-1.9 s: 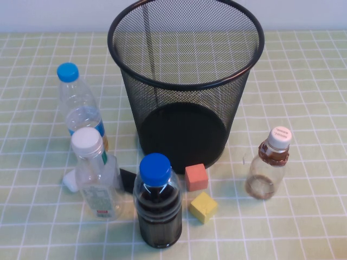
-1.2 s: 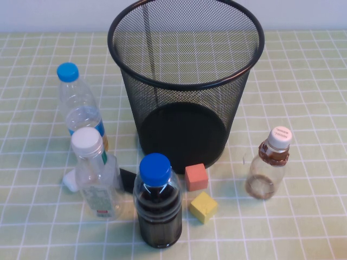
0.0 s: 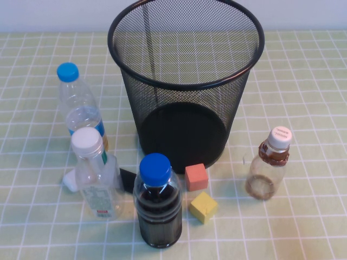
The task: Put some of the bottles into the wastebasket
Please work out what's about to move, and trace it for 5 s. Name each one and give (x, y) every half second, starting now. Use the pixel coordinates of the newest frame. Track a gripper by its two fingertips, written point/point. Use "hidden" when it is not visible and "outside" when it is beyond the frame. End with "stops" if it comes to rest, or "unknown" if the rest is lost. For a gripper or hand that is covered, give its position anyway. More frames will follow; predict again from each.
clear square bottle with white cap and green label: (98, 176) (98, 176) (98, 176) (98, 176) (99, 177) (96, 158) (86, 109) (99, 50) (133, 12) (150, 27) (158, 39)
robot's left gripper: outside outside (37, 143)/(37, 143) (90, 146)/(118, 167) (99, 149)/(126, 166) (105, 150)/(122, 160) (99, 116)/(117, 129) outside outside outside (187, 12)/(202, 18)

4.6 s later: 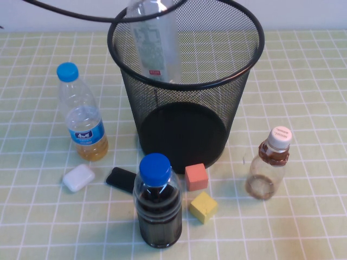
clear square bottle with white cap and green label: (155, 30) (159, 42) (162, 54) (171, 69) (182, 86) (188, 95) (195, 97) (189, 109) (184, 115) stops
robot's left gripper: outside (184, 18)/(199, 24) (181, 20)/(196, 26) (174, 24)/(191, 30) outside outside (72, 97)/(72, 97) (50, 195)/(50, 195) (50, 226)/(50, 226) (52, 230)/(52, 230) (52, 232)/(52, 232)
robot's right gripper: outside outside outside outside outside outside outside outside (327, 148)/(329, 147) (282, 147)/(309, 139) (286, 146)/(301, 141)

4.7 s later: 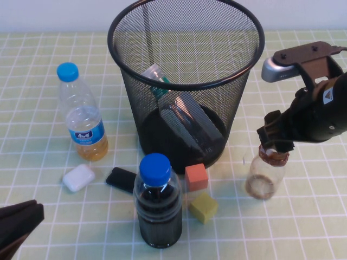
small clear bottle with brown neck label: (269, 165) hidden hidden hidden (210, 50) (214, 69) (207, 112) stops
robot's left gripper: (52, 231)/(52, 231) (52, 232)/(52, 232) (53, 232)/(53, 232) (53, 232)/(53, 232) (55, 244)/(55, 244) (56, 249)/(56, 249) (54, 251)/(54, 251) (52, 230)/(52, 230) (48, 217)/(48, 217) (47, 213)/(47, 213) (47, 213)/(47, 213)
robot's right gripper: (277, 149)/(304, 141) (289, 148)/(305, 142) (341, 39)/outside outside (228, 32)/(243, 26) (230, 39)/(247, 32) (244, 12)/(259, 6) outside outside outside outside

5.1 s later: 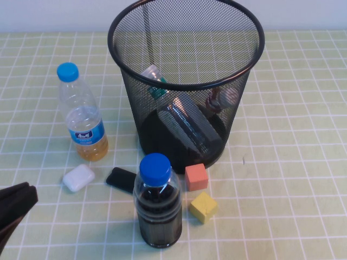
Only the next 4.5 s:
robot's left gripper: (47, 213)/(47, 213) (15, 189)/(15, 189) outside outside stops

